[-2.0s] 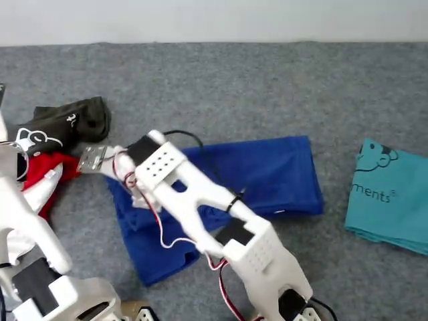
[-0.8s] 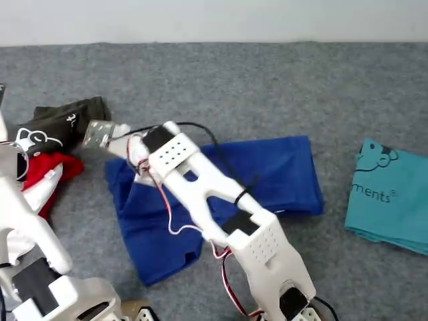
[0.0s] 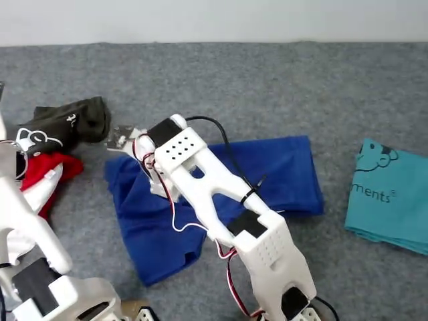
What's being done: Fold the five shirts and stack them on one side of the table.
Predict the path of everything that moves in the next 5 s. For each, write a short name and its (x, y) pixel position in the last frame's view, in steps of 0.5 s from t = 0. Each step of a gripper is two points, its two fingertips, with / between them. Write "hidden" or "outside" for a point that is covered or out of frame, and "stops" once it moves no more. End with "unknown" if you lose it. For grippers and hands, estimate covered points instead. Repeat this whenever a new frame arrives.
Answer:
right gripper: (167, 195)/(165, 181) (195, 207)/(189, 194) (201, 223)/(194, 211) (205, 230)/(198, 220) (205, 224)/(198, 213) (191, 212)/(186, 201) (185, 204)/(181, 191) (175, 231)/(173, 215) (164, 274)/(160, 255) (163, 280)/(159, 263) (157, 266)/(156, 256)

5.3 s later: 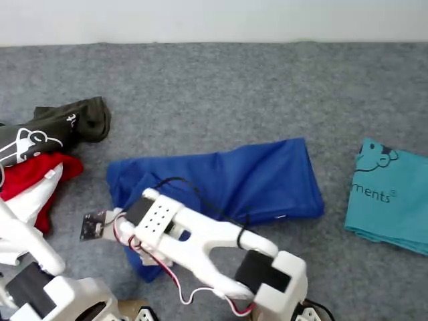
blue shirt: (206, 198) (215, 187) stops
right gripper: (154, 257)/(154, 251) (163, 194)/(165, 189) (161, 179)/(162, 170) (156, 197)/(155, 186) (157, 196)/(156, 186) (173, 188)/(171, 178) (177, 191)/(174, 182) (171, 185)/(169, 177) (185, 176)/(183, 167) (210, 173)/(207, 164) (234, 171)/(232, 161)

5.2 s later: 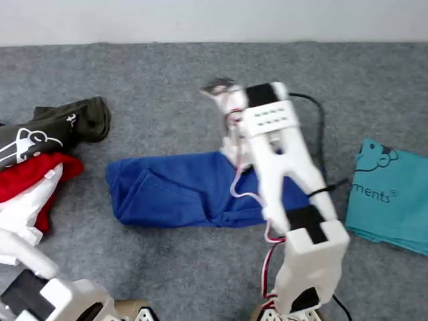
blue shirt: (217, 186) (217, 186) (217, 186) (218, 187) (220, 189) (187, 190) (172, 189) (167, 189) stops
right gripper: (244, 170)/(241, 160) (291, 178)/(290, 159) (288, 186)/(290, 166) (295, 182)/(296, 168) (301, 177)/(301, 171) (217, 182)/(217, 176) (161, 176)/(163, 170) (133, 173)/(135, 165) (120, 173)/(123, 161) (167, 171)/(167, 159) (123, 206)/(125, 199)

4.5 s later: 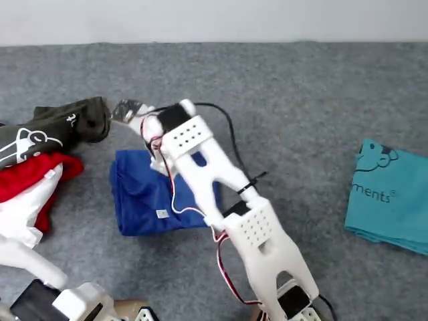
blue shirt: (167, 191) (166, 191) (166, 191) (166, 193) (167, 194) (167, 195) (167, 195) (167, 195) (181, 195) (201, 190) (222, 180)
right gripper: (167, 171)/(167, 159) (123, 206)/(125, 199) (142, 214)/(142, 207) (142, 215)/(141, 206) (183, 220)/(178, 208) (201, 210)/(197, 196) (196, 202)/(204, 179) (191, 207)/(201, 184) (208, 204)/(214, 191) (230, 191)/(233, 182) (252, 171)/(254, 160)

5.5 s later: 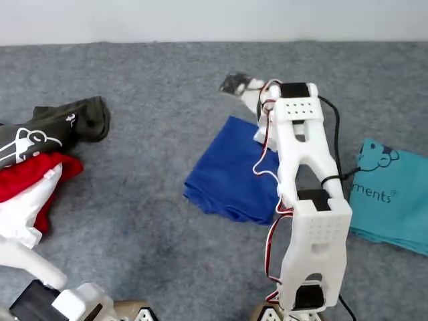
blue shirt: (243, 171) (243, 171) (243, 171) (246, 171) (253, 172) (261, 173) (282, 175) (325, 176) (369, 178) (394, 181) (392, 186)
right gripper: (273, 150)/(274, 138) (253, 148)/(272, 140) (242, 155)/(268, 153) (244, 163)/(268, 165) (256, 162)/(274, 164) (269, 161)/(280, 163) (294, 163)/(302, 164) (338, 169)/(345, 170) (382, 174)/(389, 176) (402, 181)/(408, 181) (384, 190)/(391, 186)

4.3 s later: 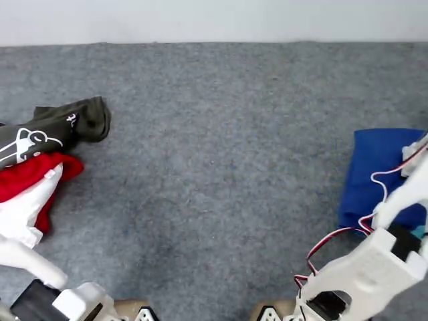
blue shirt: (395, 179) (393, 184) (391, 189) stops
white shirt: (21, 214) (21, 214) (21, 214) (21, 214) (21, 214) (21, 214) (18, 209) (11, 187) (10, 147) (46, 102) (154, 98)
red shirt: (33, 186) (33, 186) (33, 186) (33, 186) (33, 186) (33, 186) (33, 186) (33, 181) (37, 173) (52, 179) (47, 182)
left gripper: outside outside outside outside outside outside (10, 222)/(32, 226) (5, 218)/(13, 221) outside outside (106, 28)/(122, 35)
right gripper: (409, 178)/(415, 179) (391, 186)/(398, 184) (373, 195)/(381, 189) (370, 188)/(379, 178) (350, 193)/(359, 184) (328, 212)/(336, 206) (321, 224)/(328, 219) (321, 224)/(328, 219) (321, 224)/(328, 219) (320, 227)/(327, 223) (316, 240)/(323, 235)

